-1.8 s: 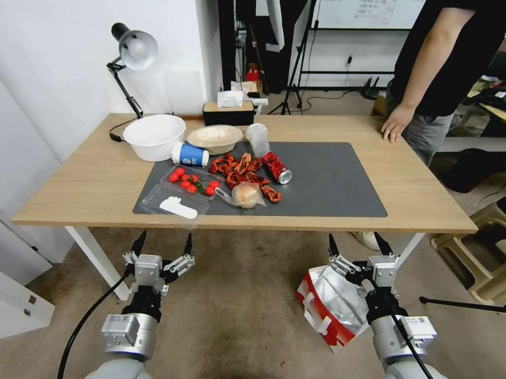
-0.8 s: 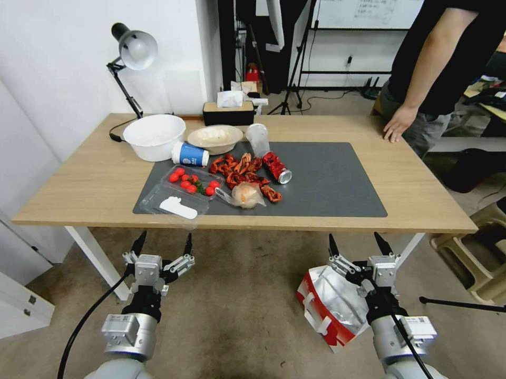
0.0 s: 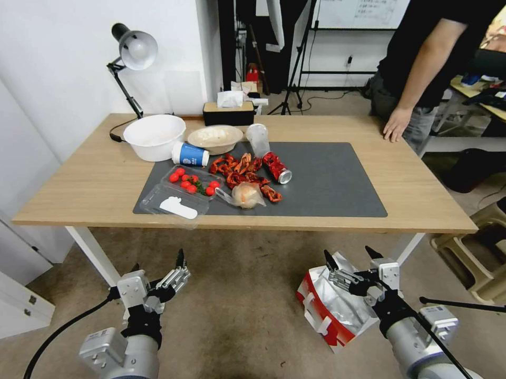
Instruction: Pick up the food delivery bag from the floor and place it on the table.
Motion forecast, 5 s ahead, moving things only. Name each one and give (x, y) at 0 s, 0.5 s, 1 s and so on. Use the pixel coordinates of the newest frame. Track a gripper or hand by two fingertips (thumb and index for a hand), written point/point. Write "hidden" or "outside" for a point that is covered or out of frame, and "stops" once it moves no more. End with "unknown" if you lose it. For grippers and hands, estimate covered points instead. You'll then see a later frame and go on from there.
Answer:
red and white food delivery bag: (337, 302) (337, 302) (338, 301) (340, 299) (342, 297) (344, 295) (346, 293) (349, 291) (351, 288) (352, 286) (354, 284)
human hand: (383, 133)/(385, 139) (382, 114)/(386, 121) (384, 109)/(388, 116) (387, 107)/(390, 114) (388, 103)/(391, 109) (390, 98)/(393, 104) (392, 93)/(395, 99) (395, 88)/(398, 95) (395, 83)/(399, 89) (396, 78)/(400, 84) (397, 73)/(402, 79)
robot's left gripper: (140, 263)/(182, 249) (135, 255)/(177, 242) (129, 256)/(172, 242) (127, 254)/(170, 241) (124, 255)/(168, 243) (121, 254)/(164, 242) (121, 255)/(164, 243) (117, 256)/(161, 245) (121, 257)/(164, 247) stops

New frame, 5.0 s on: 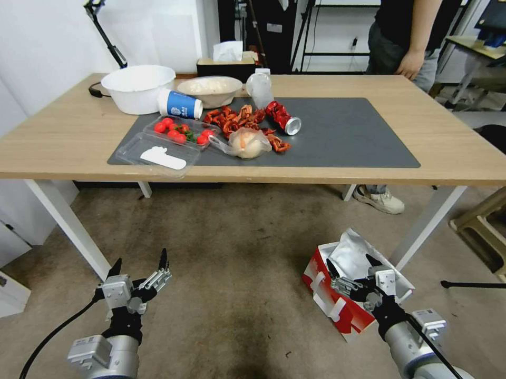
red and white food delivery bag: (354, 284) (356, 282) (358, 279) (360, 276) (363, 273) (365, 271) (367, 268) (369, 265) (371, 263) stops
human hand: (397, 73)/(402, 79) (400, 67)/(404, 73) (402, 62)/(407, 68) (404, 56)/(410, 62) (407, 51)/(412, 56) (410, 44)/(415, 50) (413, 37)/(417, 43) (416, 31)/(421, 36) (419, 25)/(424, 30) stops
robot's right gripper: (367, 256)/(329, 260) (365, 257)/(327, 261) (366, 257)/(328, 262) (365, 256)/(328, 261) (365, 258)/(328, 263) (365, 258)/(328, 264) (365, 260)/(328, 267) (365, 261)/(328, 267) (365, 261)/(328, 267) (366, 262)/(329, 268) (370, 243)/(333, 253)

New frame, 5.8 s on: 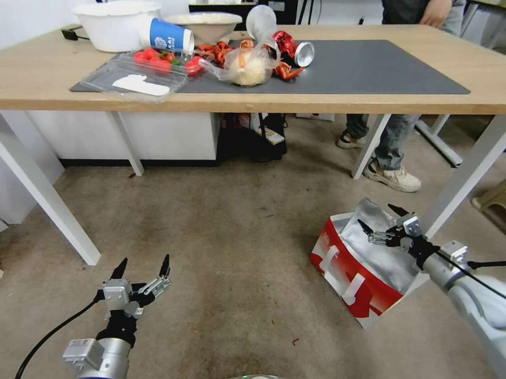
red and white food delivery bag: (371, 262) (371, 262) (371, 262) (371, 262) (371, 263) (367, 268) (358, 277) (350, 286) (345, 291) (346, 295) (353, 303)
robot's left gripper: (130, 259)/(170, 255) (127, 258)/(167, 255) (127, 262)/(167, 257) (125, 262)/(165, 258) (124, 263)/(164, 258) (123, 263)/(164, 258) (122, 261)/(162, 256) (119, 259)/(160, 254) (117, 257)/(158, 252) (115, 257)/(156, 250) (112, 257)/(154, 250)
robot's right gripper: (388, 207)/(358, 221) (396, 188)/(371, 206) (385, 194)/(362, 211) (381, 197)/(359, 212) (371, 205)/(359, 213) (364, 208)/(364, 208) (359, 208)/(358, 208) (334, 207)/(334, 207) (336, 213)/(336, 213) (365, 212)/(365, 212) (369, 216)/(369, 217)

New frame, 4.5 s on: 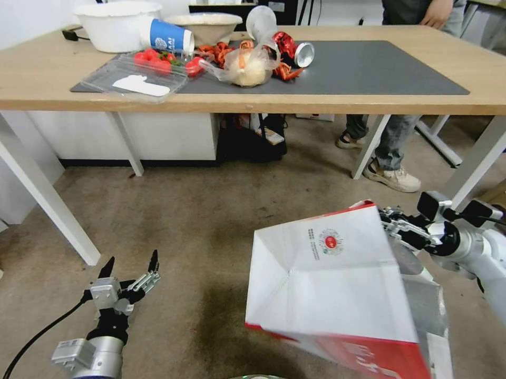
red and white food delivery bag: (346, 295) (353, 303) (350, 307) (348, 310) (347, 310) (347, 309) (348, 309) (346, 308) (345, 308) stops
human hand: (421, 24)/(426, 29) (421, 24)/(426, 29) (420, 27)/(425, 32) (419, 30)/(424, 36) (416, 37)/(421, 42) (413, 43)/(418, 49) (411, 49)/(415, 56) (408, 56)/(412, 62) (405, 62)/(410, 68) (402, 68)/(407, 74) (400, 73)/(405, 79)
robot's right gripper: (365, 212)/(365, 212) (369, 216)/(369, 217) (366, 223)/(367, 224) (363, 227)/(364, 227) (363, 226)/(364, 227) (364, 225)/(364, 225) (363, 226)/(363, 226) (361, 226)/(361, 226) stops

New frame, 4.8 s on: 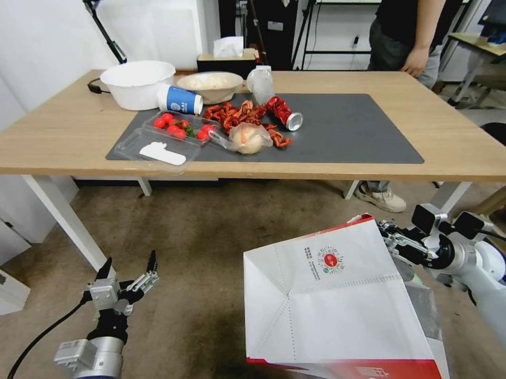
human hand: (401, 71)/(406, 77) (399, 76)/(404, 82) (398, 81)/(402, 87) (395, 85)/(399, 92) (393, 90)/(397, 96) (390, 95)/(394, 102) (389, 100)/(392, 106) (387, 105)/(390, 111) (385, 109)/(389, 115) (382, 114)/(386, 120) (381, 117)/(385, 123)

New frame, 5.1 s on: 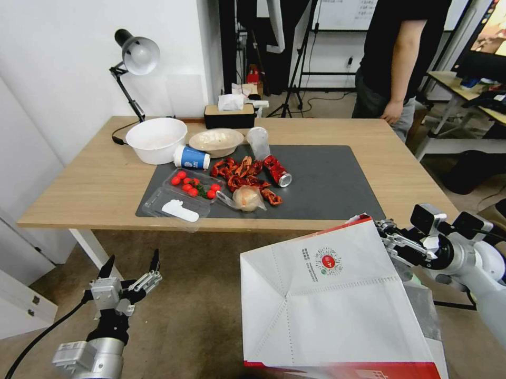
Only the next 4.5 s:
red and white food delivery bag: (341, 312) (338, 306) (339, 261) (349, 188) (364, 149) (376, 142) (373, 146) (368, 149) (365, 150) (363, 151)
robot's right gripper: (356, 229)/(356, 229) (355, 227)/(355, 227) (356, 217)/(356, 217) (371, 107)/(371, 107) (420, 51)/(420, 51) (416, 77)/(416, 77) (416, 80)/(416, 80) (415, 82)/(415, 82) (415, 86)/(415, 84) (418, 90)/(411, 75)

